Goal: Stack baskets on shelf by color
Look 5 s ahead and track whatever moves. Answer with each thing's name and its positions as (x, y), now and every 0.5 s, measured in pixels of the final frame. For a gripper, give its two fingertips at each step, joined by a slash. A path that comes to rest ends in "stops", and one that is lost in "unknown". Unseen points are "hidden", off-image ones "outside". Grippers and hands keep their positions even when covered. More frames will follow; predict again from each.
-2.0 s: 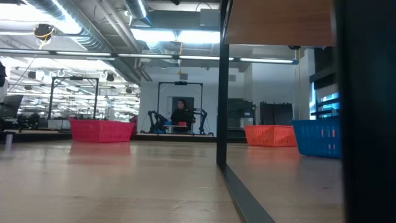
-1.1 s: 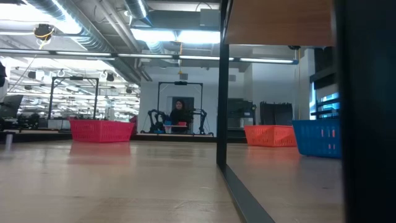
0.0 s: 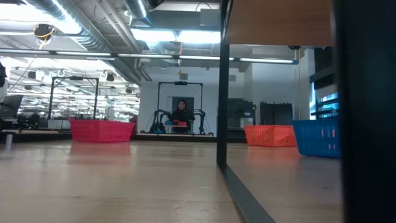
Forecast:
pink plastic basket: (101, 131) (101, 131) (101, 131) (101, 131) (101, 131) (100, 131) (102, 131) (151, 84) (169, 56) (187, 27) (187, 18)
left gripper: (152, 8)/(156, 7) (141, 48)/(145, 47) (127, 85)/(132, 84) (119, 110)/(122, 110) (119, 119)/(118, 119) (119, 130)/(114, 129) (115, 139)/(116, 136) (151, 88)/(151, 84) (165, 55)/(164, 51) (179, 21)/(178, 19) (177, 11)/(176, 7)

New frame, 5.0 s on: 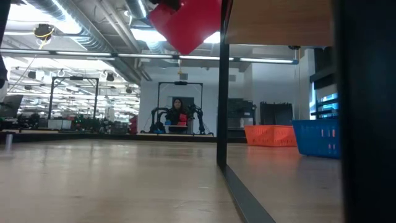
pink plastic basket: (187, 18) (188, 22) (188, 24) (191, 26) (196, 29) (199, 30) (199, 26) (202, 28) (202, 28) (202, 32) (201, 34)
left gripper: (177, 11)/(176, 7) (177, 15)/(176, 11) (176, 15)/(175, 12) (177, 19)/(177, 15) (180, 26)/(181, 23) (183, 28)/(185, 25) (186, 17)/(187, 14) (189, 19)/(191, 16) (188, 21)/(191, 18) (188, 24)/(191, 22) (186, 27)/(189, 24)

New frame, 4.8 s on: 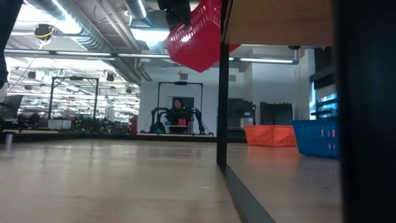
pink plastic basket: (204, 35) (197, 31) (200, 28) (216, 28) (231, 28) (244, 28) hidden hidden hidden hidden hidden
left gripper: (187, 30)/(191, 27) (183, 22)/(187, 19) (184, 20)/(187, 18) outside outside outside outside outside outside outside outside

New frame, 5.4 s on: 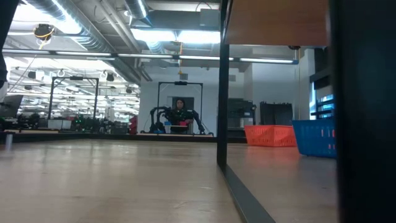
left gripper: outside outside outside outside (212, 55)/(207, 54) (203, 71)/(201, 69) (200, 78)/(199, 77) (203, 78)/(202, 76) (203, 79)/(202, 77) (202, 80)/(200, 78) (201, 80)/(199, 79)

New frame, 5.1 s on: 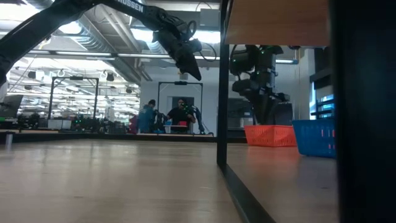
orange plastic basket: (272, 136) (271, 135) (267, 122) (259, 78) (257, 31) hidden hidden hidden hidden hidden hidden
left gripper: (200, 81)/(199, 79) (200, 81)/(199, 79) (200, 81)/(199, 79) (186, 65)/(194, 63) (175, 37)/(179, 33) (165, 13)/(168, 11) stops
right gripper: (259, 126)/(265, 126) (259, 134)/(263, 133) (265, 117)/(266, 114) (259, 70)/(261, 68) (256, 22)/(258, 20) outside outside outside outside outside outside

